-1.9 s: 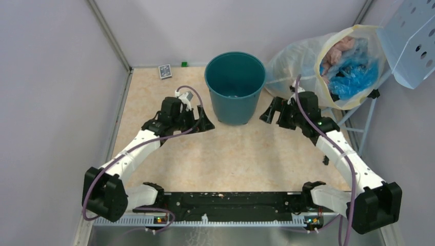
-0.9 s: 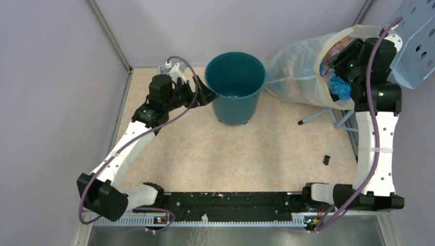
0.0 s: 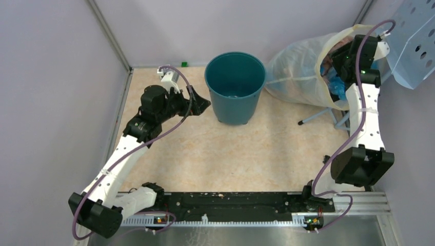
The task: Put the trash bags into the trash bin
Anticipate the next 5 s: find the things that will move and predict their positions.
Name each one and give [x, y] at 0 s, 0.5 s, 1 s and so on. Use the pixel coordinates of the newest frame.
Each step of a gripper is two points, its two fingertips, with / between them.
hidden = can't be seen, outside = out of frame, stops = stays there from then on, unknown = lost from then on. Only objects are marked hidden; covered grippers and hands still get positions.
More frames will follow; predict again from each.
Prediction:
pink plastic trash bag: [338, 54] [338, 54] [337, 54] [322, 65] [287, 85] [252, 105] [262, 131] [242, 156] [236, 161] stops
robot's left gripper: [194, 102]/[210, 102] [191, 99]/[207, 99] [192, 98]/[208, 99] [195, 102]/[211, 101] [200, 109]/[213, 105] [204, 119]/[216, 114] [208, 133]/[220, 126] [210, 147]/[223, 143] [211, 160]/[225, 157] [211, 170]/[224, 167] [221, 168]/[221, 168]
robot's right gripper: [331, 54]/[338, 65] [336, 50]/[344, 59] [336, 57]/[336, 57] [348, 43]/[348, 43] [345, 26]/[345, 26] [262, 92]/[262, 92] [266, 123]/[266, 123] [252, 142]/[264, 141] [257, 158]/[268, 157] [253, 154]/[263, 154] [252, 155]/[254, 156]

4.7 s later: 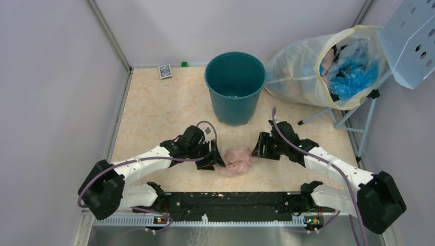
pink plastic trash bag: [236, 162] [239, 159] [242, 156] [242, 155] [244, 154] [241, 143] [229, 133] [228, 132] [234, 128] [238, 132] [238, 132]
robot's left gripper: [215, 169]/[225, 166] [216, 163]/[216, 163] [198, 157]/[198, 157] [201, 159]/[201, 159] [200, 158]/[200, 158] [184, 143]/[184, 143] [189, 134]/[189, 134] [190, 135]/[190, 135] [177, 133]/[177, 133] [175, 129]/[175, 129] [182, 127]/[182, 127]
robot's right gripper: [252, 154]/[261, 155] [258, 147]/[259, 147] [283, 146]/[290, 148] [250, 140]/[268, 140] [255, 142]/[264, 142] [283, 126]/[284, 126] [253, 129]/[270, 128] [247, 135]/[261, 136] [280, 118]/[280, 118] [279, 130]/[280, 130] [263, 116]/[277, 121]

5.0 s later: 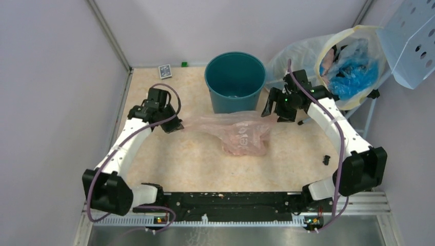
pink plastic trash bag: [238, 132] [237, 134] [239, 135] [238, 132] [239, 129] [245, 127] [250, 125] [251, 126] [250, 128] [256, 128] [261, 126]
robot's left gripper: [182, 127]/[182, 127] [184, 135]/[184, 135] [188, 130]/[188, 130] [186, 130]/[197, 121] [186, 137]/[199, 132] [211, 152]/[223, 151] [224, 142]/[233, 142] [226, 138]/[228, 138] [199, 141]/[203, 139] [231, 147]/[242, 147] [236, 141]/[242, 141]
robot's right gripper: [263, 115]/[277, 120] [266, 139]/[280, 141] [260, 149]/[269, 152] [256, 151]/[257, 151] [253, 131]/[253, 131] [254, 129]/[254, 129] [254, 126]/[254, 126] [255, 127]/[255, 127] [264, 128]/[264, 128] [261, 128]/[261, 129] [261, 128]/[261, 128]

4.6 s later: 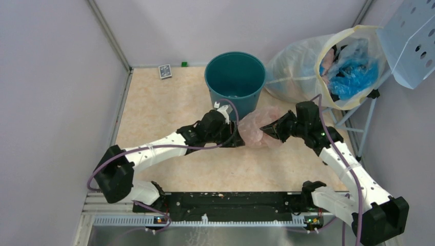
pink plastic trash bag: [260, 127] [261, 126] [260, 126] [256, 131] [251, 136] [251, 136] [253, 136] [254, 136] [250, 135] [245, 134] [245, 135]
robot's left gripper: [236, 143]/[244, 143] [236, 141]/[243, 141] [242, 136]/[246, 136] [218, 141]/[218, 141] [196, 149]/[196, 148] [206, 143]/[217, 144] [218, 137]/[228, 138] [233, 135]/[241, 138] [233, 135]/[233, 135] [216, 125]/[216, 125] [213, 125]/[223, 125]
robot's right gripper: [261, 128]/[261, 129] [261, 128]/[261, 128] [260, 127]/[260, 128] [276, 128]/[276, 129] [283, 133]/[283, 133] [273, 130]/[286, 140] [266, 128]/[282, 133] [266, 131]/[274, 133] [265, 130]/[265, 130] [264, 120]/[264, 120] [259, 116]/[266, 116]

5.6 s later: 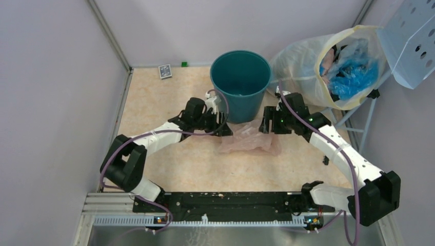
pink plastic trash bag: [245, 139] [242, 138] [238, 137] [228, 136] [228, 138] [228, 136] [228, 134] [224, 141] [227, 144] [234, 147] [235, 145]
robot's left gripper: [225, 132]/[233, 133] [225, 133]/[225, 133] [222, 124]/[222, 124] [224, 115]/[224, 115] [228, 113]/[228, 113] [227, 115]/[227, 115] [230, 116]/[230, 116] [229, 120]/[229, 120] [213, 108]/[224, 99] [189, 133]/[205, 135] [190, 137]/[206, 143]
robot's right gripper: [260, 129]/[273, 129] [265, 128]/[265, 128] [256, 120]/[266, 121] [246, 118]/[259, 113] [223, 128]/[238, 118] [224, 140]/[241, 131] [225, 139]/[240, 132] [239, 135]/[239, 135] [243, 141]/[244, 141] [245, 140]/[246, 140] [247, 137]/[247, 137]

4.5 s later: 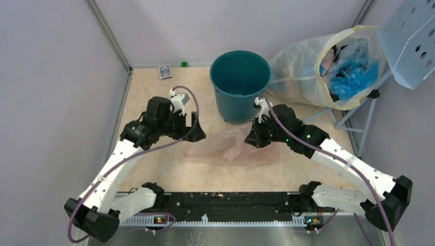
pink plastic trash bag: [234, 147] [235, 145] [241, 143] [245, 141] [242, 135] [224, 132] [204, 129] [197, 138] [194, 139] [196, 138] [199, 135]
robot's left gripper: [189, 133]/[205, 136] [191, 137]/[206, 143] [195, 138]/[208, 145] [201, 142]/[208, 147] [202, 136]/[202, 136] [200, 113]/[200, 113] [192, 105]/[192, 105] [201, 114]/[201, 114] [203, 111]/[203, 111] [201, 108]/[201, 108] [205, 106]/[205, 106]
robot's right gripper: [246, 140]/[246, 140] [247, 137]/[247, 137] [252, 134]/[253, 134] [258, 128]/[258, 128] [261, 125]/[262, 125] [239, 124]/[252, 120] [234, 120]/[250, 118] [237, 132]/[253, 137] [215, 147]/[229, 146] [211, 139]/[225, 137] [214, 140]/[230, 134]

